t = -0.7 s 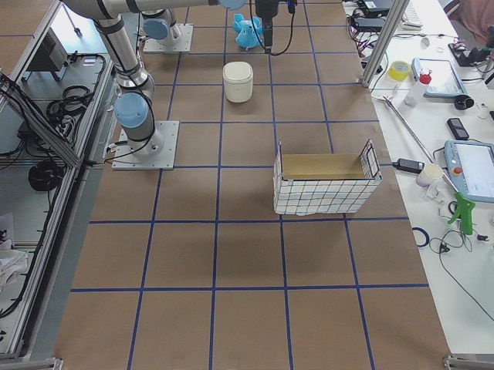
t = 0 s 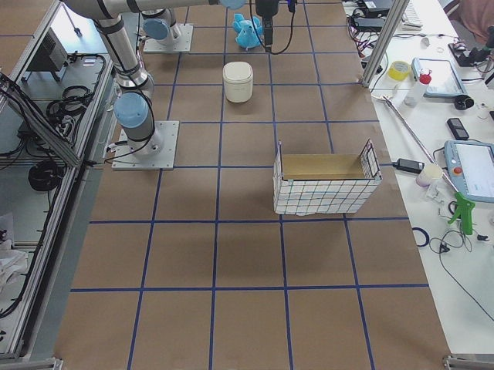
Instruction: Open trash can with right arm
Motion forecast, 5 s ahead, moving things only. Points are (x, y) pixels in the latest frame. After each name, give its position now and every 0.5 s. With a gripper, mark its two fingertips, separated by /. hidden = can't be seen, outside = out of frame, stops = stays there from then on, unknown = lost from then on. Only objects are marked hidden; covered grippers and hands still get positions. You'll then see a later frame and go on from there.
black robot gripper: (268, 52)/(268, 51) (262, 50)/(262, 48) (256, 47)/(256, 46) (250, 45)/(250, 43) (244, 59)/(244, 57) (239, 74)/(239, 72) (244, 65)/(244, 63) (249, 55)/(249, 54) (255, 48)/(255, 46) (268, 48)/(268, 46) (268, 48)/(268, 46)

